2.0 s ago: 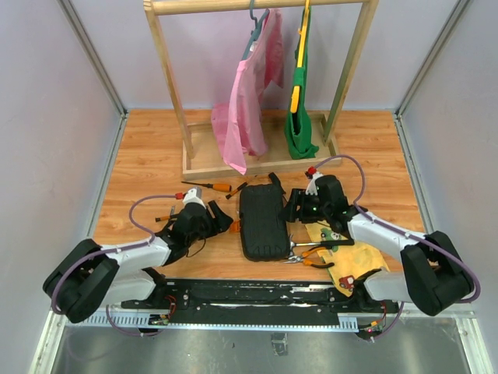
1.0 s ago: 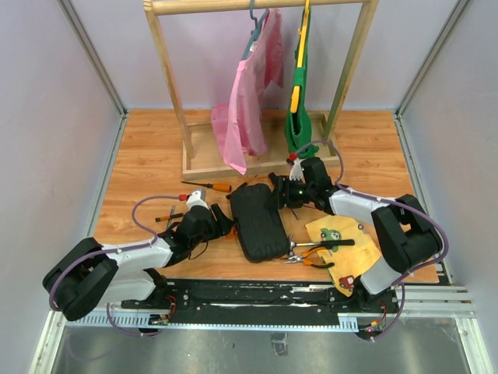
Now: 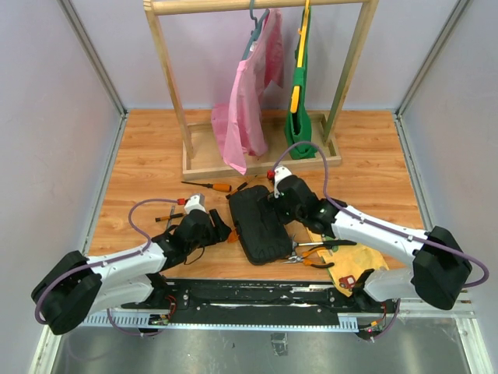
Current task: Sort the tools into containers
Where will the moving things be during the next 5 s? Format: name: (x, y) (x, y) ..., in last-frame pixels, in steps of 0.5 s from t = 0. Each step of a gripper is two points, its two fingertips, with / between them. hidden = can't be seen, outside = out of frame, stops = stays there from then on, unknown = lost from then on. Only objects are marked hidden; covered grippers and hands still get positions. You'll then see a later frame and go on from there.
robot's left gripper: (217, 232)/(230, 229) (223, 235)/(234, 233) (224, 236)/(231, 235) (225, 236)/(229, 235) stops
robot's right gripper: (262, 218)/(285, 205) (259, 219)/(281, 206) (250, 229)/(272, 212) (242, 238)/(263, 218) (241, 242)/(260, 221) (244, 235)/(265, 214) (256, 223)/(280, 205) (241, 249)/(259, 226) (244, 254)/(259, 230) (249, 243)/(267, 220) (290, 216)/(317, 200)

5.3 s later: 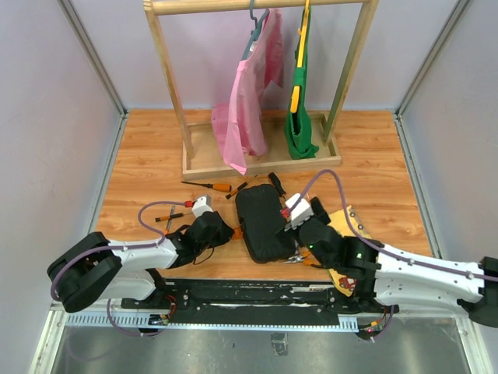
robot's right gripper: (281, 227)/(305, 208) (250, 268)/(259, 239) (250, 267)/(258, 239) (260, 252)/(272, 225) (257, 265)/(265, 235) (257, 267)/(262, 238) (261, 257)/(268, 229) (271, 235)/(287, 209) (269, 244)/(286, 218) (252, 258)/(260, 229) (258, 256)/(262, 229)

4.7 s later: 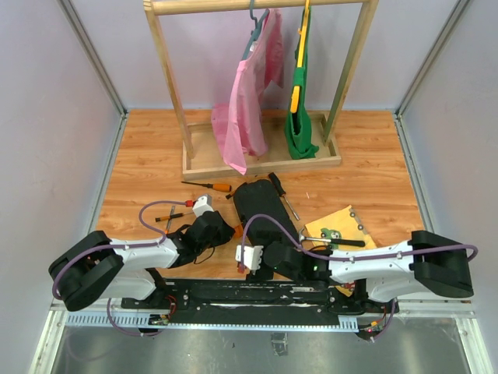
black plastic tool case: (265, 218) (265, 216) (265, 214) (264, 213) (264, 212) (264, 212) (264, 211) (267, 204) (271, 199) stops
black-handled screwdriver: (283, 195) (283, 195) (283, 195) (283, 195) (283, 195) (284, 195) (285, 195) (288, 190) (293, 184) stops
robot's right gripper: (253, 262)/(258, 234) (261, 251)/(265, 225) (264, 246)/(270, 220) (271, 235)/(281, 210) (266, 229)/(285, 206) (254, 240)/(274, 219) (257, 238)/(276, 218) (267, 220)/(290, 203) (290, 207)/(316, 195) (292, 199)/(317, 191) (277, 190)/(297, 184)

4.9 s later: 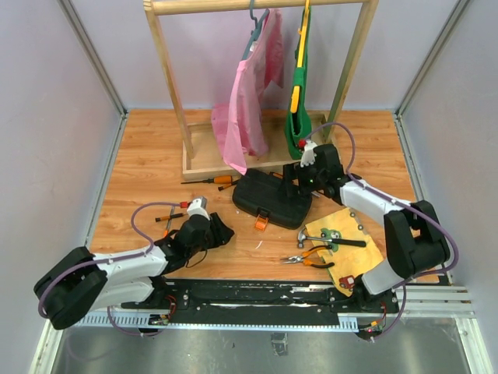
black plastic tool case: (272, 199) (267, 206) (262, 213) (261, 213) (261, 213) (261, 213) (263, 212) (265, 210) (266, 209) (267, 207) (268, 204)
robot's left gripper: (223, 233)/(233, 231) (231, 223)/(240, 221) (226, 220)/(234, 219) (233, 223)/(233, 223) (238, 228)/(238, 228) (239, 228)/(239, 228) (240, 227)/(240, 227) (243, 224)/(243, 224) stops
robot's right gripper: (279, 189)/(299, 183) (278, 206)/(297, 199) (277, 226)/(294, 219) (283, 223)/(303, 218) (283, 224)/(303, 219) (283, 226)/(303, 221) (283, 226)/(303, 221) (285, 225)/(306, 218) (266, 238)/(283, 216) (260, 241)/(272, 216) (266, 233)/(278, 208)

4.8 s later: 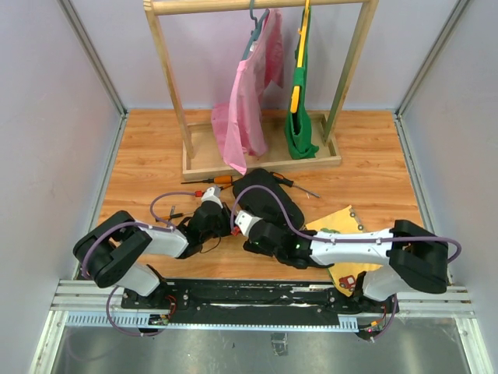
black plastic tool case: (268, 205) (268, 203) (272, 201) (280, 198) (283, 199) (281, 203) (277, 207) stops
black-handled screwdriver: (293, 184) (293, 184) hidden hidden hidden hidden (298, 175) stops
claw hammer: hidden hidden (331, 241) (331, 241) (330, 242) (327, 244) (323, 246) stops
robot's left gripper: (243, 223)/(243, 223) (244, 222)/(244, 222) (245, 224)/(245, 224) (242, 226)/(242, 226) (237, 229)/(237, 229) (235, 229)/(235, 229) (247, 208)/(247, 208) (241, 197)/(241, 197) (246, 217)/(246, 217) (248, 217)/(248, 217) (248, 213)/(248, 213)
robot's right gripper: (264, 236)/(276, 212) (271, 227)/(285, 203) (278, 204)/(300, 184) (305, 194)/(330, 181) (300, 183)/(324, 175) (293, 179)/(311, 177) (283, 208)/(300, 204) (290, 215)/(312, 210) (290, 216)/(313, 209) (288, 216)/(312, 208) (267, 222)/(288, 204)

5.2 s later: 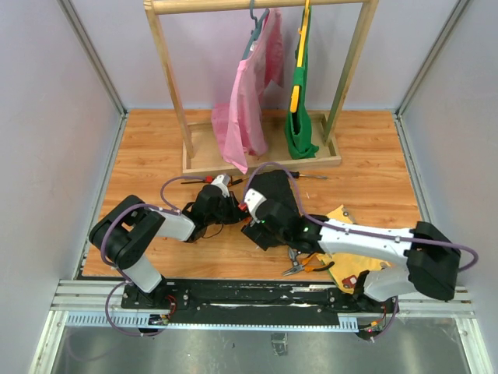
black plastic tool case: (275, 208) (275, 208) (276, 207) (284, 203) (294, 202) (297, 202) (298, 202) (298, 201) (298, 196) (278, 209) (258, 225)
robot's left gripper: (248, 213)/(248, 213) (248, 213)/(248, 213) (248, 214)/(248, 214) (248, 213)/(248, 213) (248, 213)/(248, 213) (245, 213)/(245, 213) (239, 201)/(240, 201) (228, 216)/(229, 216) (228, 216)/(228, 216) (217, 206)/(218, 206) (207, 208)/(207, 208)
robot's right gripper: (257, 233)/(275, 211) (258, 233)/(274, 210) (261, 222)/(280, 201) (292, 201)/(317, 185) (328, 203)/(357, 198) (324, 200)/(354, 196) (329, 184)/(355, 186) (318, 189)/(333, 192) (323, 185)/(329, 187) (305, 197)/(311, 199) (285, 220)/(291, 222)

